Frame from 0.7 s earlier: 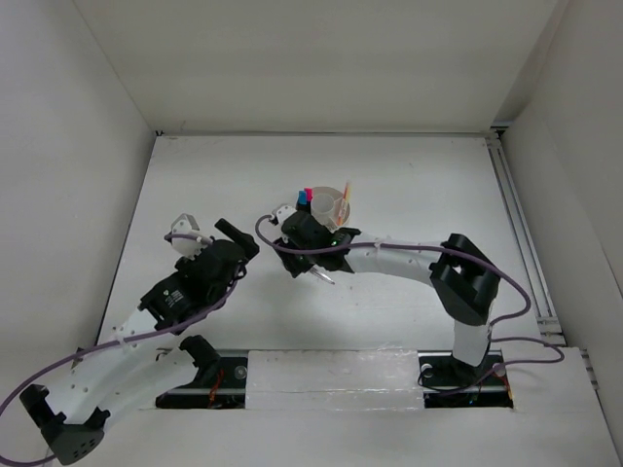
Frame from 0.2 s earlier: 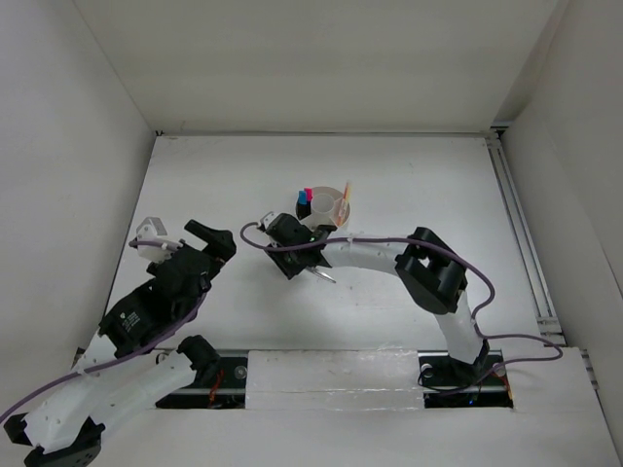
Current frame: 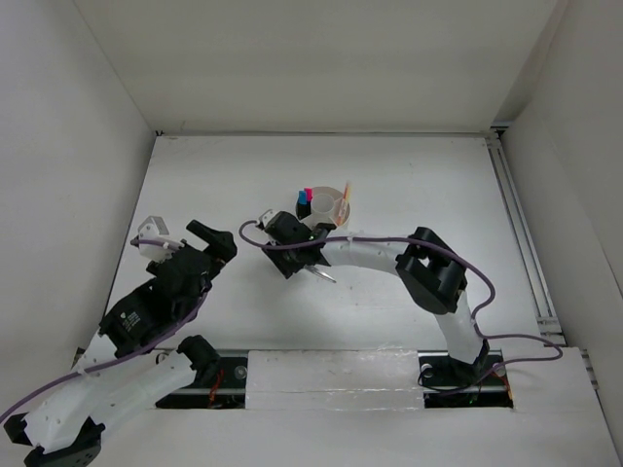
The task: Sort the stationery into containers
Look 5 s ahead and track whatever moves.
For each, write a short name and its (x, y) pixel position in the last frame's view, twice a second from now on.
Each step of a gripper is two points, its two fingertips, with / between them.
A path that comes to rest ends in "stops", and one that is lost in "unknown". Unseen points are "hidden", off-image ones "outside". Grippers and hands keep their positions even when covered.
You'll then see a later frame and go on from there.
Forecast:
black-handled scissors: (306, 268) (304, 271) (302, 274) (318, 221) (349, 217) (351, 229) (340, 238) (333, 244) (330, 239) (327, 228) (325, 215)
robot's left gripper: (201, 258)/(230, 233) (203, 257)/(234, 234) (197, 256)/(227, 234) (243, 237)/(274, 236) (305, 221)/(330, 242) (344, 230)/(351, 266) (354, 237)/(352, 274) (354, 253)/(352, 266) (353, 252)/(353, 256) (349, 236)/(350, 239) (344, 232)/(345, 234)
robot's right gripper: (283, 271)/(293, 261) (283, 269)/(288, 264) (280, 272)/(280, 272) (317, 191)/(317, 191) (349, 207)/(349, 207) (348, 217)/(348, 217) (337, 228)/(337, 228) (333, 232)/(333, 232) (335, 234)/(335, 234) (343, 237)/(329, 219) (335, 229)/(328, 212)

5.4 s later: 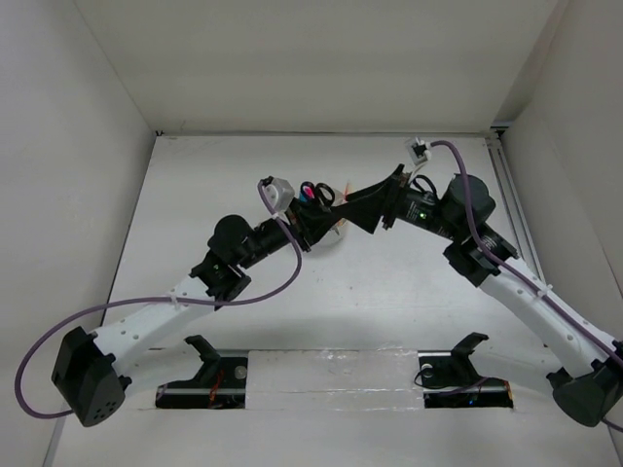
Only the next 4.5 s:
black-handled scissors: (323, 204) (324, 187) (325, 174) (326, 174) (325, 180) (323, 184) (327, 193) stops
robot's left gripper: (338, 209)/(340, 211) (338, 184)/(341, 185) (330, 175)/(333, 176) (330, 176)/(333, 177) (327, 186)/(329, 187) (324, 194)/(327, 194) (322, 194)/(332, 197) (310, 177)/(336, 184) (272, 180)/(308, 176) (197, 212)/(234, 193)
robot's right gripper: (335, 208)/(346, 197) (372, 204)/(390, 193) (383, 213)/(403, 202) (383, 216)/(404, 204) (387, 219)/(407, 206) (384, 222)/(404, 208) (381, 224)/(400, 210) (376, 223)/(395, 209) (380, 220)/(402, 208) (436, 215)/(467, 209)

